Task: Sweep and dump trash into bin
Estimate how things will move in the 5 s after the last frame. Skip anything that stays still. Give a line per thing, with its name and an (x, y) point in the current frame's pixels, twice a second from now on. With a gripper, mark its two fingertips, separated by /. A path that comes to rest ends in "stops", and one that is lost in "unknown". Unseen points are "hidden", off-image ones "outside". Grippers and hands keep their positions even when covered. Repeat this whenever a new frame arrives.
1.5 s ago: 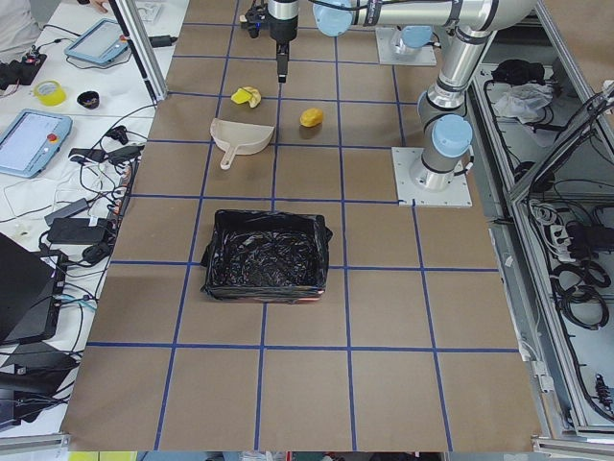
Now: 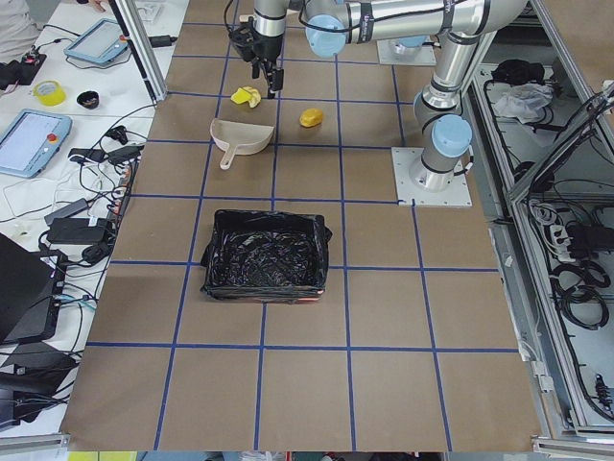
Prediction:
beige dustpan: (240, 138) (240, 138) (240, 138) (240, 138) (240, 138) (240, 138) (239, 136) (238, 131) (237, 125) stops
beige hand brush with black bristles: (266, 18) (266, 18) (266, 18) (266, 18) (266, 18) (266, 18) (264, 25) (261, 40) (258, 56) hidden hidden
robot's left gripper: (270, 98)/(256, 79) (272, 121)/(248, 109) (257, 136)/(230, 130) (246, 149)/(220, 147) (238, 157)/(212, 154) (237, 160)/(211, 157) (233, 161)/(218, 159) (225, 157)/(215, 156) (224, 150)/(215, 149) stops
robot's right gripper: outside outside (281, 14)/(279, 1) (285, 17)/(282, 5) (288, 22)/(286, 11) (288, 20)/(287, 15) (285, 17)/(285, 14) (278, 33)/(278, 30) (279, 60)/(281, 57) (277, 85)/(280, 82) (268, 105)/(271, 103)

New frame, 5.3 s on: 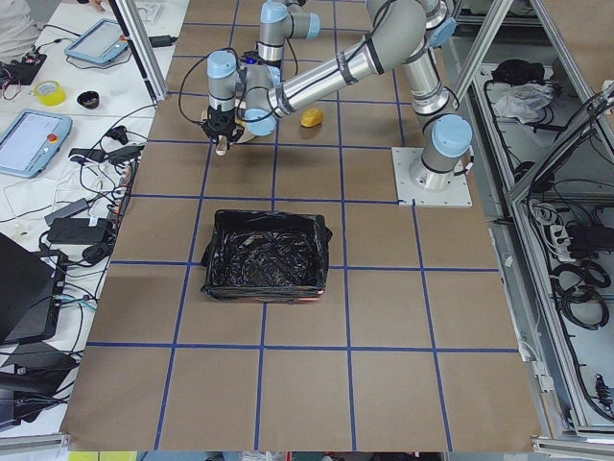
beige dustpan: (239, 124) (246, 128) (259, 132) (283, 137) (297, 144) (297, 143) (296, 141) (294, 139) (281, 131) (269, 122) (260, 134)
beige hand brush with black bristles: hidden hidden (275, 82) hidden hidden hidden hidden hidden hidden hidden (245, 29)
yellow sponge piece: hidden hidden (255, 129) (279, 135) (293, 142) (293, 140) (292, 138) (292, 136) (279, 127) (266, 118) (255, 130)
pale yellow crescent-shaped food piece: hidden hidden hidden (291, 135) (302, 142) (302, 141) (301, 139) (299, 137) (287, 128) (274, 118) (264, 130)
orange-yellow bread roll: (311, 117) (311, 117) (311, 117) hidden hidden hidden (306, 127) (307, 134) (295, 124) (283, 115) (275, 127)
robot's left gripper: (228, 149)/(219, 148) (230, 147)/(221, 145) (245, 155)/(236, 153) (268, 159)/(259, 157) (281, 169)/(272, 167) (282, 168)/(273, 166) (281, 165)/(272, 164) (279, 164)/(270, 162) (272, 154)/(263, 152) (256, 140)/(246, 137) (243, 154)/(232, 151)
robot's right gripper: (264, 115)/(268, 112) (271, 97)/(275, 94) (299, 83)/(302, 79) (327, 97)/(330, 92) (340, 108)/(343, 104) (334, 117)/(337, 112) (323, 124)/(326, 120) (317, 125)/(320, 122) (303, 98)/(306, 93) (274, 54)/(275, 50) (266, 23)/(267, 19)

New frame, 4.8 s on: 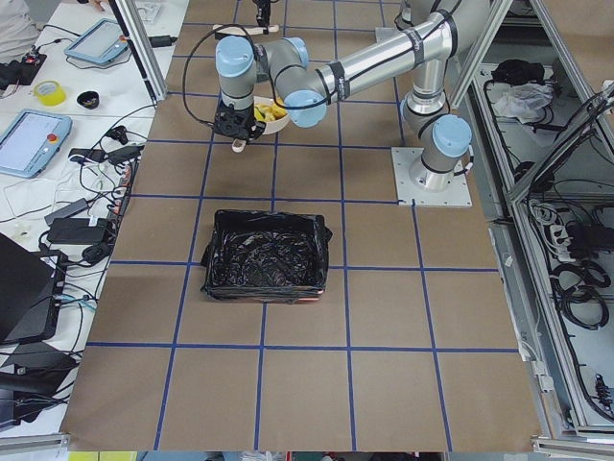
beige dustpan: (263, 117) (258, 152) (252, 186) (247, 221) (236, 233) (225, 242) (218, 243) (217, 231) (216, 219) (218, 201) (226, 171)
beige hand brush with black bristles: (242, 32) (248, 27) (254, 22) (259, 18) (262, 18) stops
yellow sponge piece: (259, 113) (251, 149) (242, 184) (234, 219) (230, 225) (227, 228) (225, 230) hidden hidden hidden hidden
pale yellow crescent-shaped food piece: (268, 113) (260, 149) (253, 184) (246, 219) (240, 230) (235, 238) (237, 243) (253, 243) (269, 243) (279, 243) (279, 243)
orange-yellow bread roll: (277, 110) (274, 145) (270, 180) (266, 214) (260, 230) (253, 245) (257, 253) (275, 251) (294, 250) (306, 249) (306, 249)
robot's left gripper: (247, 144)/(237, 141) (240, 169)/(228, 166) (231, 213)/(218, 208) (213, 254)/(201, 247) (202, 271)/(190, 264) (183, 272)/(174, 261) (176, 234)/(170, 221) (180, 206)/(177, 193) (178, 199)/(176, 186) (179, 188)/(174, 177) (193, 169)/(184, 161)
robot's right gripper: (266, 35)/(267, 32) (271, 17)/(272, 14) (281, 17)/(281, 13) (283, 18)/(283, 14) (284, 18)/(284, 15) (284, 18)/(285, 10) (285, 8)/outside outside outside outside outside

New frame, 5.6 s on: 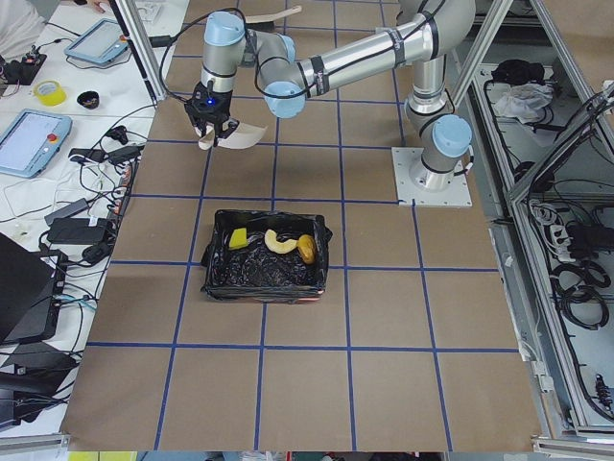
robot's left gripper: (216, 145)/(205, 141) (227, 153)/(217, 151) (233, 159)/(224, 158) (229, 165)/(220, 164) (230, 166)/(220, 164) (233, 162)/(214, 157) (226, 146)/(209, 127) (241, 115)/(236, 96) (259, 86)/(259, 68) (272, 74)/(275, 55) (276, 73)/(280, 54)

